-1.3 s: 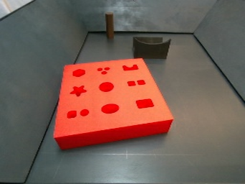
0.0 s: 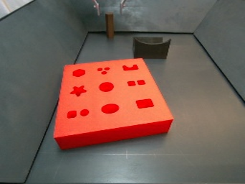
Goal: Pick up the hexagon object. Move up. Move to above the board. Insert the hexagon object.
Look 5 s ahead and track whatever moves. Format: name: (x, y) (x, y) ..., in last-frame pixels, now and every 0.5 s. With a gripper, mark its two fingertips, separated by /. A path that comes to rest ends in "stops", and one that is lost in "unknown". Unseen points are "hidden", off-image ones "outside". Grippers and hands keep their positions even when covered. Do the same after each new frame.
brown hexagonal peg: (110, 25) (110, 25) (110, 24) (109, 20) (108, 15) (108, 12) hidden hidden hidden hidden (113, 0)
gripper: (121, 14)/(101, 15) (117, 20)/(106, 21) (114, 20)/(106, 21) (114, 21)/(106, 21) (115, 13)/(106, 13) (113, 1)/(103, 1) outside outside outside outside outside

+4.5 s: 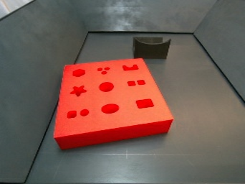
brown hexagonal peg: hidden (113, 0) (121, 2) (107, 13) (93, 25) (83, 34) (80, 40) (76, 47) (76, 52) (76, 55) (77, 56)
gripper: outside outside outside outside (107, 1)/outside (89, 27)/(72, 27) (90, 29)/(73, 28) (85, 40)/(69, 39) (83, 47)/(68, 46) (81, 47)/(65, 48) (81, 47)/(65, 49)

